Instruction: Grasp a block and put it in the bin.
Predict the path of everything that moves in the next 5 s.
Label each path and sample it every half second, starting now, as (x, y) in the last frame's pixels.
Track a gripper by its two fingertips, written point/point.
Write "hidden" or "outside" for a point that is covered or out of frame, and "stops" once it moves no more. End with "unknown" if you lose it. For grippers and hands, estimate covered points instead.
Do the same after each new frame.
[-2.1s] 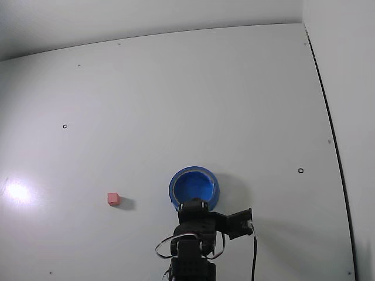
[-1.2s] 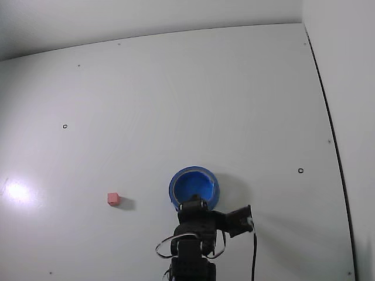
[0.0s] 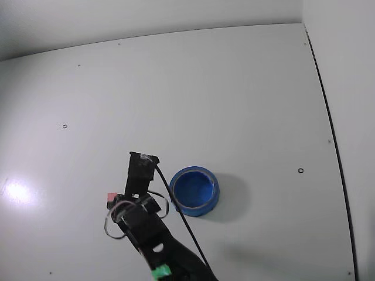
black gripper: (114, 200)/(121, 202) (112, 196)/(127, 198) (110, 193)/(126, 194) (108, 197)/(124, 198) (105, 200)/(121, 200) (106, 200)/(121, 198) (107, 200)/(122, 199) (108, 199)/(122, 199) (108, 199)/(121, 199) stops

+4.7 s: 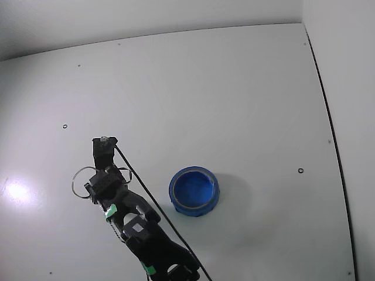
black gripper: (108, 199)/(119, 198) (109, 196)/(120, 196) (110, 194)/(120, 194) (129, 186)/(140, 187) (157, 178)/(168, 181) (169, 182)/(181, 186) (181, 185)/(194, 192) (191, 186)/(202, 192) (200, 185)/(208, 189) (209, 184)/(213, 186) (208, 197)/(211, 199)

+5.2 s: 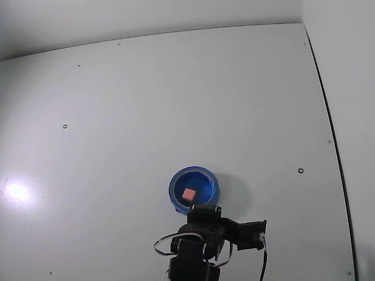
black gripper: (206, 206)/(208, 209) (190, 220)/(192, 223) (187, 222)/(189, 225) stops

